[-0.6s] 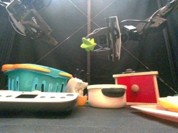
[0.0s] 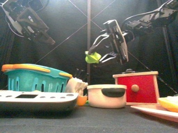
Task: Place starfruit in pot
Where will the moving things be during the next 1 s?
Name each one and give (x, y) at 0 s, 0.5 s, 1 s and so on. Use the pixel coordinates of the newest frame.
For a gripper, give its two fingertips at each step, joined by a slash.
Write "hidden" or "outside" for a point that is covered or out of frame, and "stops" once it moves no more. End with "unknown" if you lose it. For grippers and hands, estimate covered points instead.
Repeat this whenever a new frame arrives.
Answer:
green starfruit: (93, 57) (99, 69) (101, 76)
robot's left gripper: (52, 37)/(44, 25) (49, 37)/(41, 25) (46, 42)/(38, 30)
robot's right gripper: (93, 47)/(99, 62) (100, 60)/(109, 71) (98, 67)/(108, 77)

